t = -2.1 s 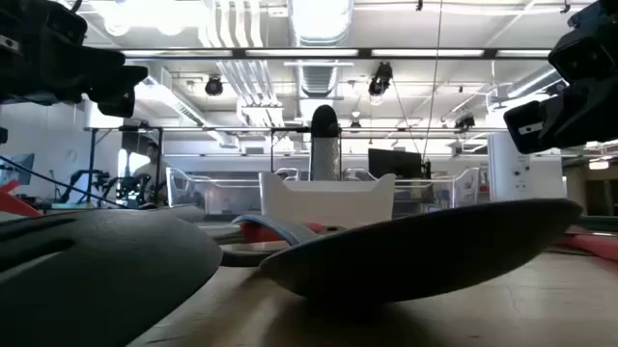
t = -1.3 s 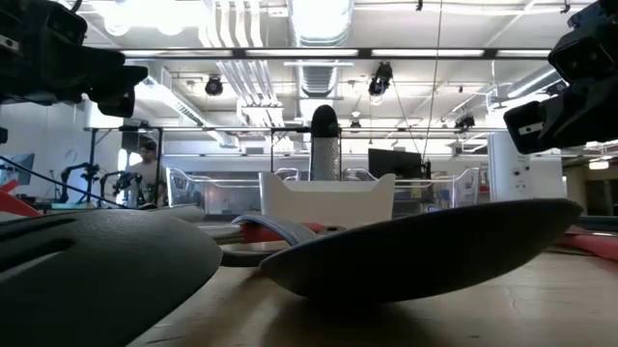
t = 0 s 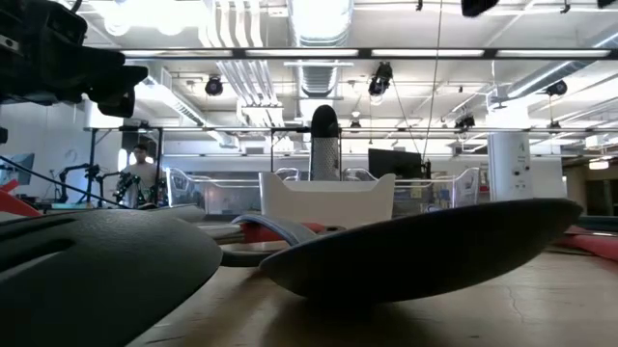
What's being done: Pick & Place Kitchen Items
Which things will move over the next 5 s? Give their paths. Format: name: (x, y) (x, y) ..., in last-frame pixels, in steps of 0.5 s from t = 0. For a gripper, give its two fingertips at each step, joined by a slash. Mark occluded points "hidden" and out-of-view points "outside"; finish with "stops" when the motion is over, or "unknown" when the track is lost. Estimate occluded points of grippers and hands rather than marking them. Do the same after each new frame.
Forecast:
grey-handled knife: hidden hidden hidden hidden hidden hidden hidden (604, 173) (475, 126) (416, 128) (392, 145)
robot's right gripper: outside (462, 25)/(458, 34) (531, 96)/(529, 103) outside outside outside outside outside (444, 121)/(444, 122) (387, 128)/(387, 128) (372, 144)/(372, 144)

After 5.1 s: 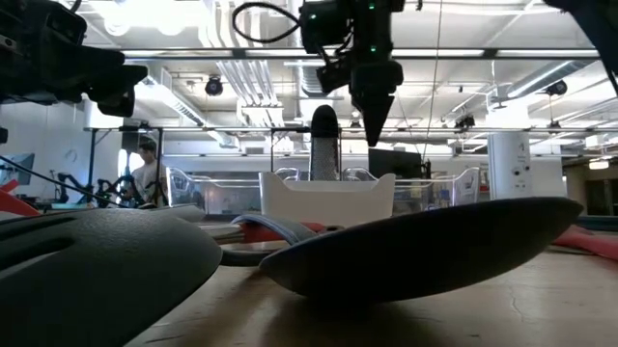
grey-handled knife: (388, 148) (374, 168) (362, 180) (353, 188) (349, 190) (349, 191) (349, 190) (351, 189) stops
robot's right gripper: (373, 146)/(373, 146) (360, 170)/(360, 170) (346, 195)/(346, 195) (344, 187)/(344, 187) (304, 128)/(305, 134) (270, 150)/(270, 152) (278, 198)/(278, 198) (268, 173)/(268, 174) (363, 201)/(362, 202) (367, 208)/(366, 208) (388, 179)/(388, 179)

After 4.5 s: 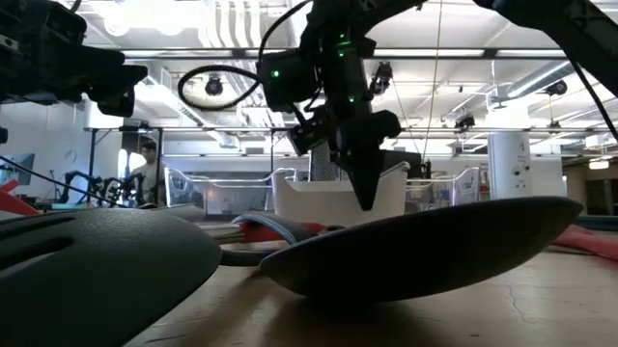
grey-handled knife: (357, 190) (356, 190) (354, 191) (344, 191) (338, 192) stops
white plastic bin: (339, 204) (337, 204) (335, 204) (322, 205) (314, 205) stops
clear plastic bin: (231, 198) (230, 198) (229, 198) (215, 198) (206, 198) stops
robot's right gripper: (367, 208)/(366, 208) (388, 179)/(388, 179) (420, 190)/(420, 190) (394, 194)/(394, 193) (425, 169)/(425, 169) (423, 93)/(423, 95) (447, 61)/(446, 64) (505, 81)/(502, 88) (408, 20)/(404, 55) (418, 19)/(411, 49) (477, 41)/(476, 44)

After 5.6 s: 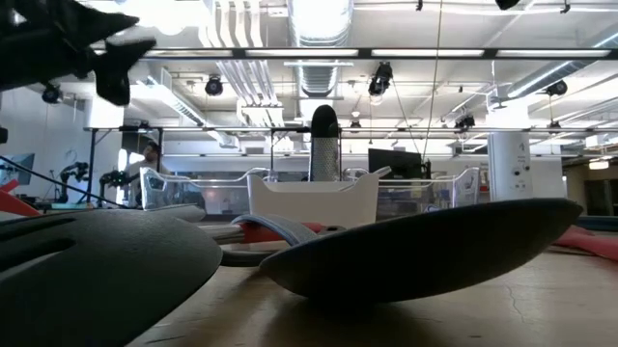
black serving spoon: (408, 251) (408, 251) (408, 251) (408, 251) (408, 251) (408, 251) (408, 251) (406, 251) (414, 247) (454, 169) (349, 85)
robot's left gripper: (164, 61)/(152, 40) (169, 39)/(159, 12) outside (281, 34)/(253, 24) (291, 83)/(261, 80) (290, 123)/(246, 128) (299, 188)/(254, 197) (289, 220)/(242, 229) (286, 242)/(252, 251) (310, 195)/(295, 200) (285, 79)/(280, 84)

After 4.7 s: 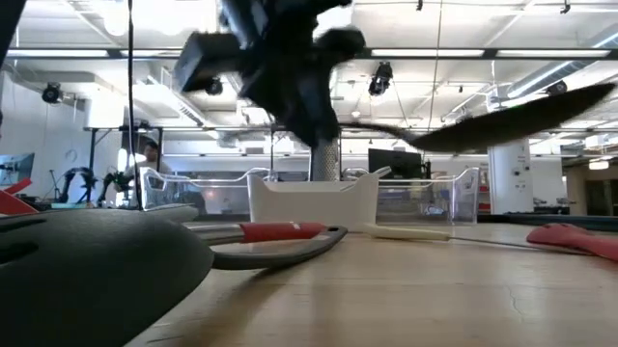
black serving spoon: (459, 123) (275, 60) (199, 53) (167, 107) (172, 138) (184, 156) (194, 167) (188, 184) stops
robot's left gripper: (324, 135)/(312, 140) (247, 57)/(243, 61) (193, 59)/(192, 63) (159, 113)/(158, 114) (171, 144)/(169, 144) (183, 162)/(183, 161) (194, 170)/(194, 170) (194, 172)/(194, 172) (189, 140)/(191, 140) (188, 90)/(189, 87) (192, 53)/(188, 43)

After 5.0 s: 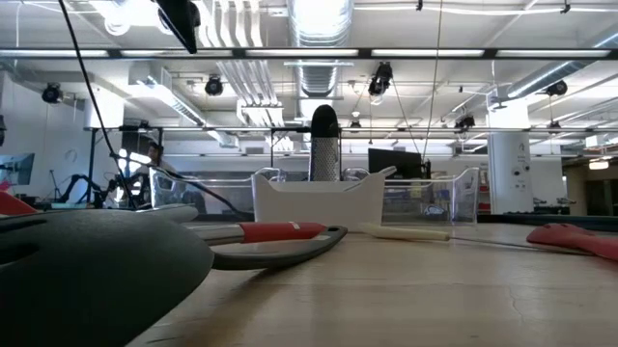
robot's left gripper: (192, 53)/(188, 43) (160, 74)/(149, 63) (75, 130)/(72, 132) (31, 159)/(35, 166) (57, 175)/(59, 179) (80, 181)/(76, 178) (41, 177)/(29, 169) (33, 186)/(21, 188) (47, 202)/(37, 206) (55, 202)/(46, 205) (56, 203)/(48, 205)

